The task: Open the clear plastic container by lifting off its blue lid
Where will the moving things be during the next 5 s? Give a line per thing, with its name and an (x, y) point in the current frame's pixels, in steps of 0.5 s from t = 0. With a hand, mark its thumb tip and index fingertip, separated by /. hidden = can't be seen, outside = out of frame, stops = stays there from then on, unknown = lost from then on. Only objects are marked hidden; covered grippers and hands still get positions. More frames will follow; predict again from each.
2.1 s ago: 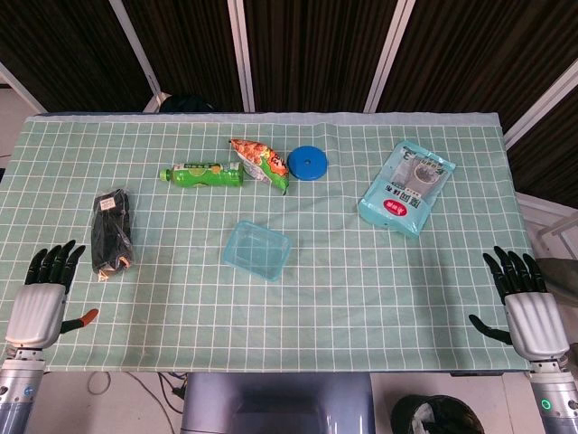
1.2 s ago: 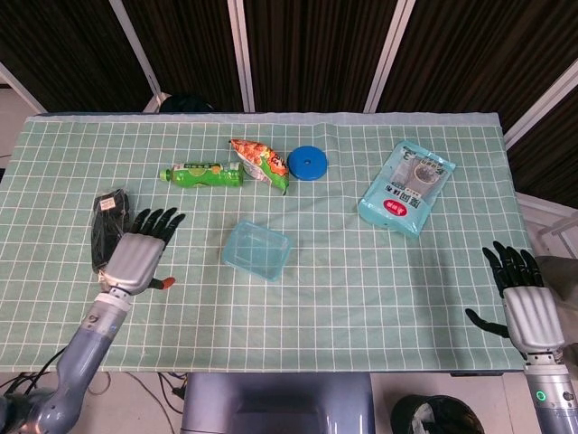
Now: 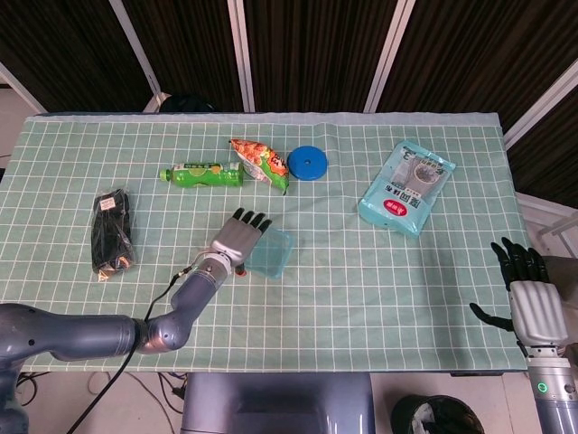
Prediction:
clear plastic container: (260, 251) (268, 252) (283, 261) (287, 267) (292, 274) (293, 277) (294, 279) (295, 279) (296, 280) (298, 281) (300, 283)
translucent blue rectangular lid: (260, 250) (268, 250) (283, 259) (287, 266) (292, 273) (293, 276) (294, 278) (295, 278) (296, 279) (298, 280) (300, 282)
left robot hand: (243, 274)/(271, 221) (255, 274)/(282, 224) (267, 281)/(299, 234) (269, 288)/(303, 242) (273, 295)/(306, 248) (275, 298)/(308, 252) (276, 300)/(310, 254) (277, 300)/(310, 254) (278, 301)/(312, 255) (280, 302)/(313, 256) (282, 303)/(315, 258)
right robot hand: (470, 304)/(491, 242) (461, 306)/(481, 244) (415, 321)/(424, 259) (346, 340)/(344, 279) (324, 331)/(325, 272) (312, 325)/(315, 266) (307, 316)/(312, 258) (310, 313)/(318, 255) stops

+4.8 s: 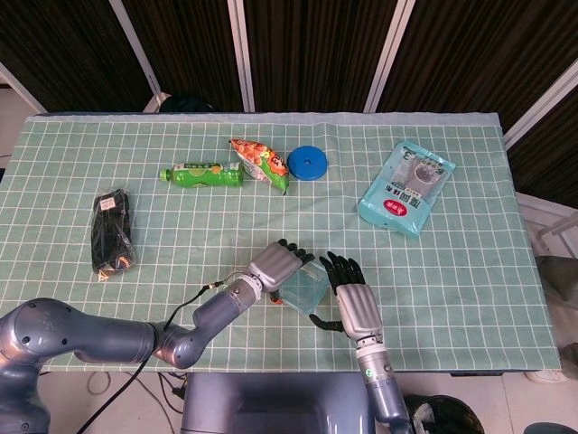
right robot hand: (310, 315)/(320, 257) (309, 316)/(320, 258) (306, 316)/(317, 258) (303, 316)/(318, 257) (302, 314)/(316, 254) (301, 309)/(314, 249) (298, 306)/(312, 243) (296, 303)/(310, 241) (296, 307)/(303, 246) (296, 301)/(303, 241) (297, 295)/(303, 243)

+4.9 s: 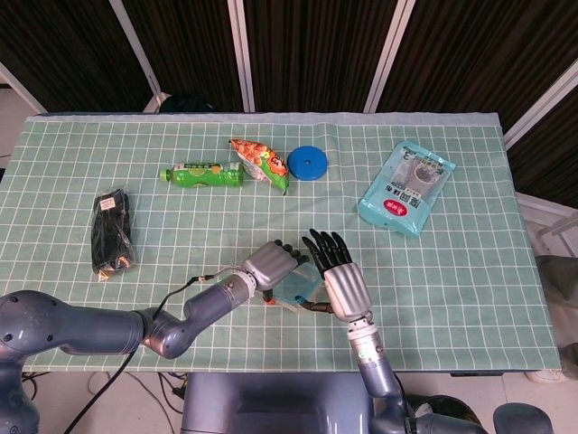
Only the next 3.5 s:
translucent blue rectangular lid: (292, 275) (294, 270) (303, 269) (313, 267) (325, 265) (340, 259) (356, 253) (365, 250)
left robot hand: (274, 303)/(309, 259) (276, 295)/(313, 245) (275, 294)/(312, 244) (257, 286)/(292, 234) (230, 282)/(260, 227) (167, 295)/(176, 234) (103, 307)/(92, 242) (65, 315)/(42, 247)
right robot hand: (295, 297)/(303, 238) (303, 291)/(307, 263) (306, 288)/(312, 283) (312, 279)/(318, 274) (327, 274)/(335, 265) (383, 286)/(399, 255) (439, 299)/(462, 245) (472, 307)/(500, 240)

